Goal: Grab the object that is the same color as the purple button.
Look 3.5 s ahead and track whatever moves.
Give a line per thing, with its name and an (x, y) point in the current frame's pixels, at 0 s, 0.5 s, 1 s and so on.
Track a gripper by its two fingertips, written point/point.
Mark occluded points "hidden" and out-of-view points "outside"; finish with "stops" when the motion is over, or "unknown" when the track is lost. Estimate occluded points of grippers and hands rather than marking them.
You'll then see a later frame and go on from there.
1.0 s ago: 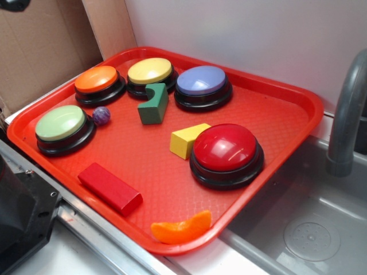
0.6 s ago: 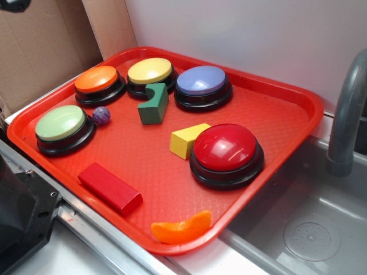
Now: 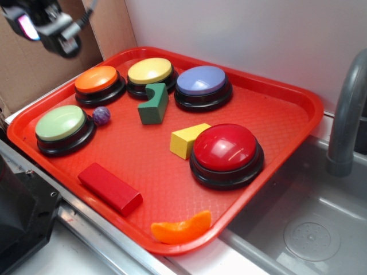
purple marbled ball: (102, 116) (102, 116) (102, 116) (102, 116) (102, 116) (100, 111) (97, 90) (92, 45)
green arch block: (153, 104) (153, 104) (153, 104) (154, 104) (158, 100) (158, 97) (162, 99) (162, 99)
robot's right gripper: (41, 40)/(71, 52) (73, 73)/(103, 87) (85, 94)/(113, 110) (88, 107)/(116, 124) (95, 109)/(119, 123) (100, 110)/(116, 119) (98, 83)/(115, 89) (100, 42)/(118, 44)

